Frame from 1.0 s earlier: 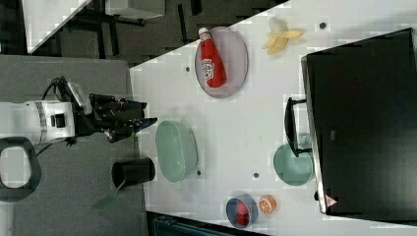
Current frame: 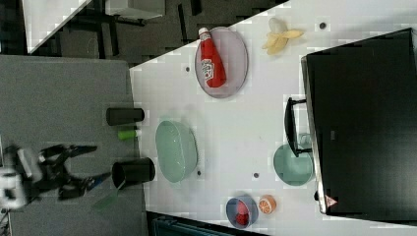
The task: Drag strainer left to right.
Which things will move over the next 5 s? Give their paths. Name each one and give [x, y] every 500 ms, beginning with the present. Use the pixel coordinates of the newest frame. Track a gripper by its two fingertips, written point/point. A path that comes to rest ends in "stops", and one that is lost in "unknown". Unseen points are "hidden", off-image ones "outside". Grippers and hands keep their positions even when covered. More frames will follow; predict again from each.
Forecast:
green oval strainer: [176, 151] [176, 151] [176, 151] [176, 150] [177, 149] [180, 148] [187, 148] [195, 146] [206, 143] [218, 141] [229, 140]
black robot gripper: [97, 148]/[111, 174] [131, 157]/[135, 182] [150, 147]/[148, 176] [163, 141]/[162, 168] [175, 135]/[177, 160] [185, 132]/[188, 157] [192, 132]/[194, 158] [202, 129]/[204, 156] [214, 125]/[217, 153] [227, 122]/[229, 152] [239, 120]/[242, 150]

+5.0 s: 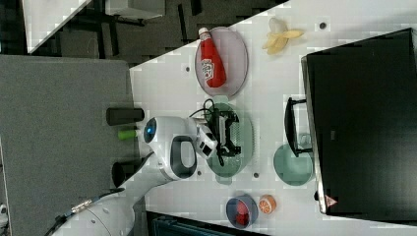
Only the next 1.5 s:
green oval strainer: [229, 140] [237, 139] [245, 139] [250, 139]
black robot gripper: [238, 120]/[241, 150] [248, 121]/[252, 151] [258, 122]/[262, 151] [263, 123]/[268, 152]

